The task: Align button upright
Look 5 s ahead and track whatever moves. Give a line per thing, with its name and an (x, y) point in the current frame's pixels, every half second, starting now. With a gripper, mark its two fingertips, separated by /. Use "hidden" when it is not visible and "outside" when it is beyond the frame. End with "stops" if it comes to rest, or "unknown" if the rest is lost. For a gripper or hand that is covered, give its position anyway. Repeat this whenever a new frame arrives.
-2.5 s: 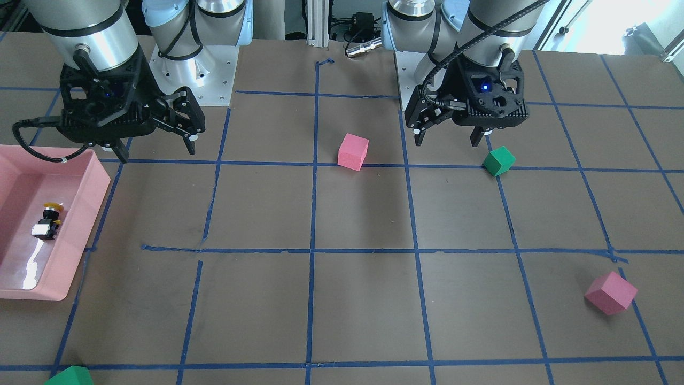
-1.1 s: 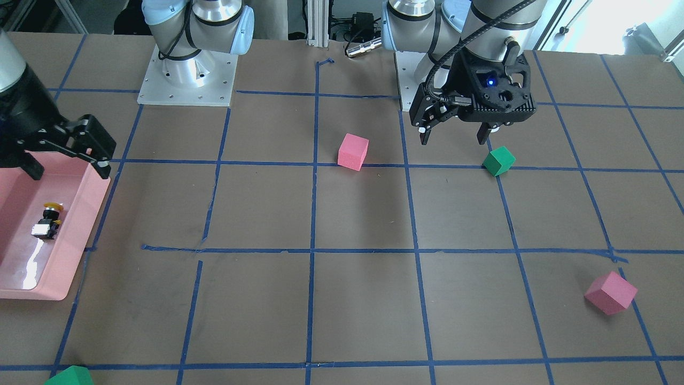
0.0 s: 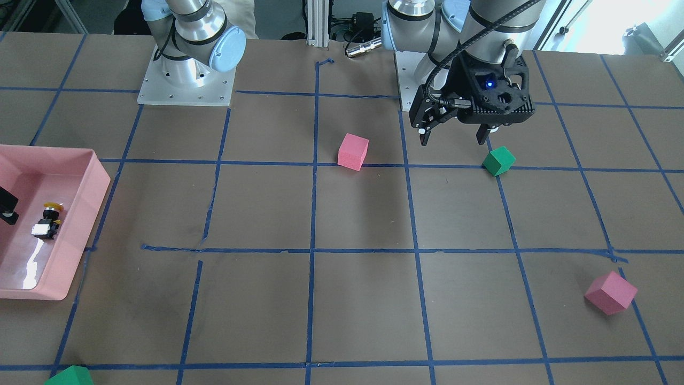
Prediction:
robot's right gripper: (13, 221)/outside (27, 224)/outside (30, 229)/outside (34, 231)/outside (45, 231)/(3, 233) (54, 229)/(14, 232) (59, 228)/(20, 230) (64, 227)/(25, 230) (65, 229)/(27, 232) (66, 231)/(34, 233) (65, 232)/(37, 234)

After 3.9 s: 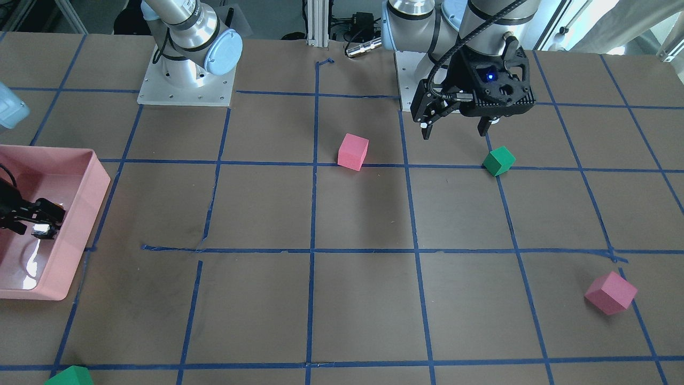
yellow-capped push button: (47, 221) (47, 221) (48, 221) (44, 218) (29, 212) (15, 205) (33, 204) (134, 218) (235, 231) hidden hidden
robot's right gripper: (65, 229)/(27, 232) (66, 231)/(34, 233) (65, 232)/(36, 234) (57, 232)/(41, 233) (52, 231)/(35, 231) (29, 221)/(11, 221) (16, 216)/outside (112, 223)/(89, 224) (248, 234)/(228, 233) (312, 241)/(295, 240) (327, 247)/(310, 246)

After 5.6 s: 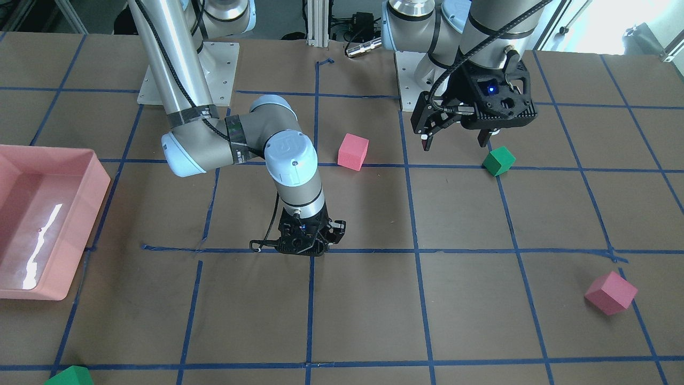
robot's left gripper: (478, 143)/(427, 147) (477, 143)/(427, 147) (476, 141)/(426, 146) (473, 144)/(424, 149) (456, 154)/(409, 159) (419, 169)/(374, 175) (385, 185)/(344, 190) (358, 200)/(320, 203) (343, 214)/(308, 216) (338, 221)/(307, 222) (330, 224)/(309, 225)
robot's right gripper: (327, 245)/(311, 244) (327, 244)/(311, 242) (334, 241)/(302, 239) (324, 224)/(282, 224) (248, 192)/(197, 193) (168, 159)/(107, 159) (166, 150)/(105, 151) (168, 151)/(107, 152) stops

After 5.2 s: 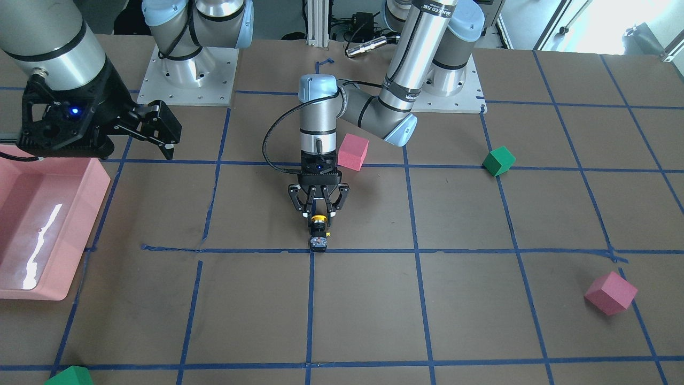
robot's left gripper: (328, 224)/(310, 225) (325, 223)/(308, 223) (330, 225)/(312, 228) (320, 213)/(305, 221) (310, 210)/(300, 223) (310, 218)/(301, 232) (307, 220)/(298, 234) (306, 220)/(298, 234) (310, 218)/(298, 238) (328, 210)/(305, 238) (356, 171)/(321, 187)

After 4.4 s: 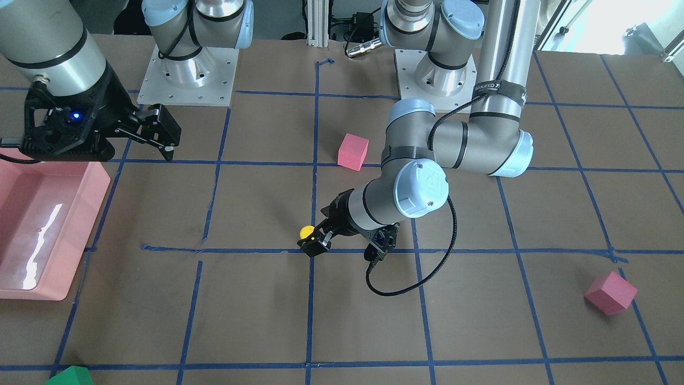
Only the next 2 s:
robot's left gripper: (323, 212)/(302, 242) (342, 186)/(312, 207) (401, 141)/(355, 143) (453, 127)/(401, 124) (467, 121)/(414, 119)

